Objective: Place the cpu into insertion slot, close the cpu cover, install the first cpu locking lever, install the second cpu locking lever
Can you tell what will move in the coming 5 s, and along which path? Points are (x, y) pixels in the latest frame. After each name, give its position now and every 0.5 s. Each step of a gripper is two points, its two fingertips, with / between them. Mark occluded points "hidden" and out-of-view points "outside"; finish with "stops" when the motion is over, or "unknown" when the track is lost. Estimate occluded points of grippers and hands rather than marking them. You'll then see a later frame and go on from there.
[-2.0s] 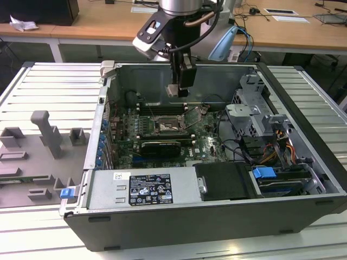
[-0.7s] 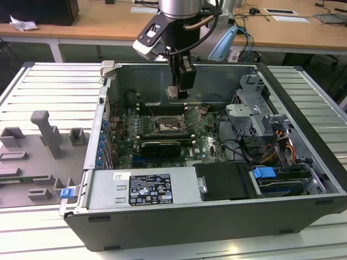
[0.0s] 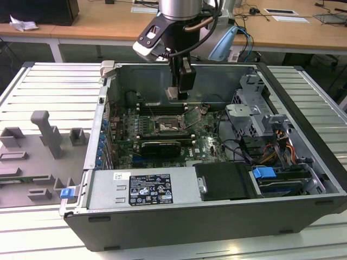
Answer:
silver CPU chip: (175, 93) (175, 94) (175, 95) (175, 96) (175, 98) (175, 98) (175, 99) (174, 99) (174, 101) stops
gripper: (182, 102)/(177, 91) (182, 103)/(177, 91) (181, 104)/(177, 92) (181, 105)/(177, 93) (181, 106)/(177, 95) (181, 107)/(177, 95) (181, 108)/(176, 96) (181, 108)/(176, 96) (180, 110)/(177, 99) stops

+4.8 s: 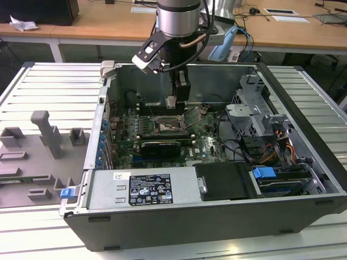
silver CPU chip: (174, 102) (174, 103) (174, 104) (174, 105) (173, 106) (173, 108) (172, 111) (171, 113) (171, 115) (170, 117) (169, 120)
gripper: (179, 111)/(177, 100) (179, 112)/(177, 101) (179, 113)/(176, 101) (179, 114)/(176, 102) (179, 115)/(176, 103) (178, 116)/(176, 105) (177, 119)/(175, 107) (175, 121)/(173, 110) (172, 124)/(171, 113) (172, 127)/(170, 116) (171, 130)/(169, 119)

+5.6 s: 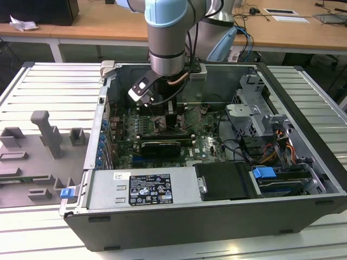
gripper: (170, 131)/(169, 120) (170, 132)/(169, 121) (171, 133)/(169, 122) (171, 134)/(169, 121) (171, 133)/(169, 120) (171, 131)/(169, 119) (170, 127)/(170, 124) (170, 124)/(170, 124) stops

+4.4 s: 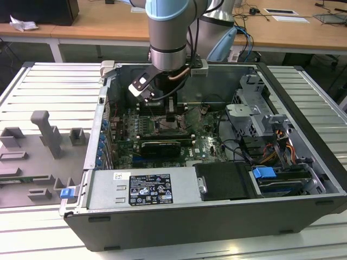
gripper: (170, 123)/(170, 123) (171, 123)/(171, 123) (171, 123)/(171, 122) (172, 123)/(172, 122) (173, 123)/(173, 122) (175, 123)/(175, 122) (176, 122)/(176, 122) (176, 122)/(176, 122) (177, 122)/(177, 122) stops

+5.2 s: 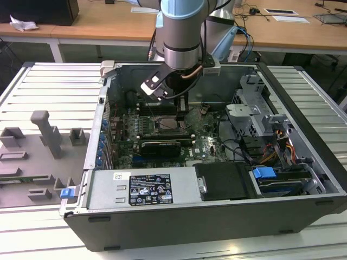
gripper: (180, 122)/(180, 122) (181, 122)/(181, 122) (182, 122)/(182, 122) (183, 122)/(183, 122) (183, 120)/(183, 120) (183, 117)/(183, 117) (184, 116)/(184, 115) (186, 115)/(186, 115) (186, 112)/(186, 112) (189, 112)/(189, 112) (193, 112)/(193, 112)

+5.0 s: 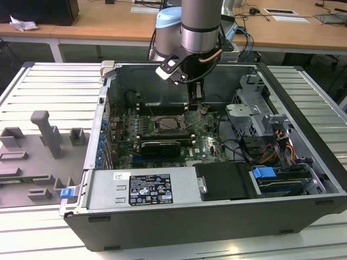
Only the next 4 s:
gripper: (193, 112)/(193, 112) (194, 112)/(194, 112) (196, 112)/(196, 112) (197, 112)/(197, 112) (198, 112)/(198, 112) (200, 112)/(200, 112) (201, 112)/(201, 112) (202, 112)/(202, 112) (204, 112)/(204, 112)

